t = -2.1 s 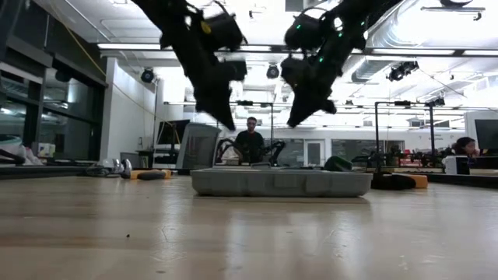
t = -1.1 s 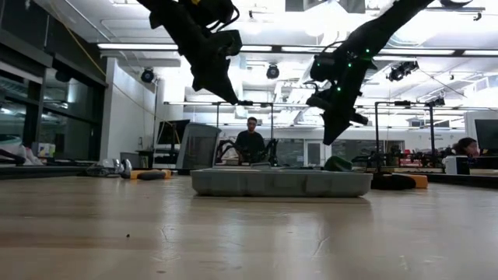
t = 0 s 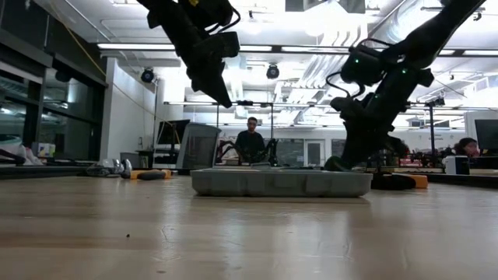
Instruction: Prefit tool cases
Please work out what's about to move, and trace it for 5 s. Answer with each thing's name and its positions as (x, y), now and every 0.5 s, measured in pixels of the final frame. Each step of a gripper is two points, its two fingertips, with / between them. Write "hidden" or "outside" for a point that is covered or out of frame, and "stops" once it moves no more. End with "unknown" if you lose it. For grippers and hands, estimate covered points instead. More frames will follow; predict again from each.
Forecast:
robot's left gripper: (229, 106)/(229, 106) (230, 104)/(230, 104) (230, 105)/(230, 105) (216, 123)/(216, 123) (218, 122)/(218, 122) (223, 120)/(223, 120) (226, 118)/(226, 118) (222, 122)/(222, 122) (203, 127)/(203, 127) (203, 126)/(203, 126) (206, 124)/(206, 124)
robot's right gripper: (343, 164)/(347, 167) (347, 170)/(357, 174) (345, 180)/(356, 185) (343, 173)/(353, 178) (349, 174)/(359, 178) (345, 161)/(355, 167) (341, 179)/(351, 184) (340, 179)/(350, 185) (342, 180)/(352, 186) stops

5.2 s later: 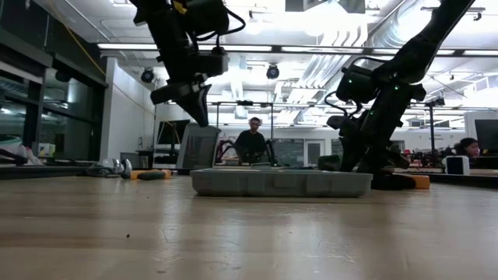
dark green-handled tool: (334, 164) (333, 164) (318, 164) (316, 164) (310, 166) (298, 167) (293, 167) (293, 167) (295, 167) stops
hex key set in orange holder: hidden hidden hidden hidden hidden hidden hidden (318, 170) (317, 166) (312, 147) (296, 129)
black-handled tool: (392, 182) (392, 182) (392, 182) (392, 182) (391, 182) (378, 182) stops
robot's left gripper: (207, 124)/(207, 124) (207, 124)/(207, 124) (232, 113)/(232, 113) (241, 106)/(241, 106) (241, 106)/(241, 106) (241, 106)/(241, 106) (241, 106)/(241, 106) (241, 106)/(241, 106) (239, 108)/(239, 108) (214, 121)/(214, 121) (187, 161)/(187, 161)
robot's right gripper: (343, 181)/(354, 187) (342, 179)/(352, 186) (343, 146)/(352, 154) (337, 167)/(346, 173) (334, 177)/(343, 184) (319, 171)/(328, 179) (313, 165)/(321, 174) (308, 160)/(317, 170) (313, 171)/(316, 174) (316, 143)/(317, 144) (308, 118)/(309, 118)

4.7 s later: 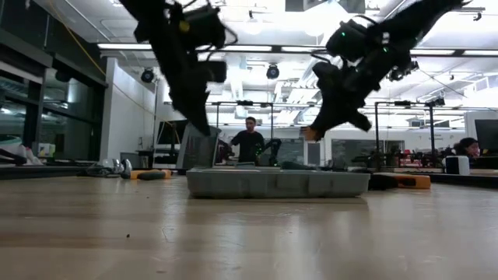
hex key set in orange holder: (309, 135) (287, 126) (251, 146) (243, 157) (242, 162) (241, 164) hidden hidden hidden hidden hidden
robot's left gripper: (208, 134)/(208, 134) (180, 171)/(180, 171) (183, 161)/(183, 161) (187, 144)/(187, 144) (187, 144)/(187, 144) (187, 144)/(187, 144) (188, 145)/(188, 145) (186, 149)/(186, 149) (188, 151)/(188, 151) (194, 122)/(194, 122) (181, 80)/(181, 80)
robot's right gripper: (314, 132)/(314, 133) (292, 123)/(292, 124) (254, 143)/(254, 144) (244, 154)/(244, 154) (244, 163)/(244, 163) (246, 163)/(246, 165) (254, 165)/(254, 168) (255, 151)/(255, 154) (227, 176)/(227, 176) (196, 120)/(196, 120) (192, 97)/(192, 97)

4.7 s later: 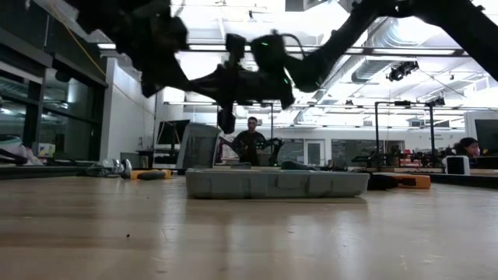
robot's left gripper: (191, 91)/(191, 91) (180, 74)/(180, 74) (180, 74)/(180, 74) (177, 78)/(177, 78) (176, 80)/(176, 80) (176, 82)/(176, 82) (176, 83)/(176, 83) (174, 85)/(174, 85) (174, 86)/(174, 86) (175, 88)/(175, 88) (201, 121)/(201, 121)
robot's right gripper: (185, 84)/(185, 84) (189, 99)/(189, 99) (192, 87)/(192, 87) (194, 107)/(194, 107) (190, 95)/(190, 95) (185, 129)/(185, 129) (192, 100)/(192, 100) (194, 119)/(194, 119) (193, 143)/(193, 143) (222, 116)/(222, 116) (248, 143)/(248, 143)

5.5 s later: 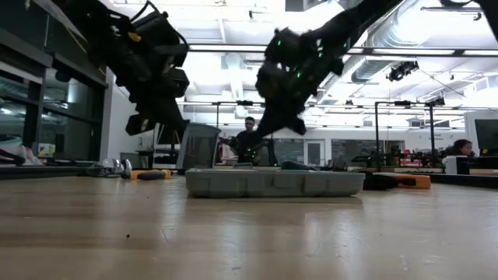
orange and black pliers: (146, 174) (146, 174) (146, 174) (146, 174) (145, 171) (150, 164) (194, 140) (229, 151) (233, 158) (236, 164) (233, 167)
robot's left gripper: (184, 130)/(184, 130) (168, 144)/(168, 144) (154, 151)/(159, 149) (150, 173)/(162, 171) (146, 187)/(151, 187) (151, 164)/(153, 163) (203, 130)/(205, 127) (234, 149)/(235, 148) (235, 160)/(239, 158) (232, 159)/(241, 155) (229, 157)/(234, 157)
robot's right gripper: (257, 137)/(257, 137) (290, 112)/(290, 112) (303, 100)/(303, 100) (320, 109)/(320, 109) (331, 112)/(331, 112) (342, 77)/(342, 77) (350, 72)/(350, 72) (358, 98)/(358, 98) (370, 92)/(370, 92) (362, 88)/(362, 88) (348, 94)/(348, 94)

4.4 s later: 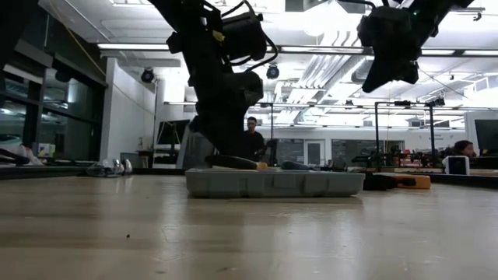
robot's left gripper: (233, 160)/(241, 155) (231, 157)/(237, 157) (240, 149)/(245, 146) (232, 169)/(234, 168) (240, 122)/(242, 121) (226, 59)/(228, 57) (215, 47)/(217, 44) (196, 9)/(197, 6) (197, 18)/(199, 15) (203, 60)/(204, 58) (215, 106)/(215, 104)
robot's right gripper: (366, 91)/(366, 91) (353, 92)/(353, 92) (310, 106)/(310, 106) (290, 112)/(290, 112) (279, 119)/(279, 119) (250, 173)/(250, 173) (212, 100)/(212, 100) (199, 50)/(199, 50) (205, 80)/(205, 80) (275, 125)/(275, 125) (355, 147)/(355, 147)

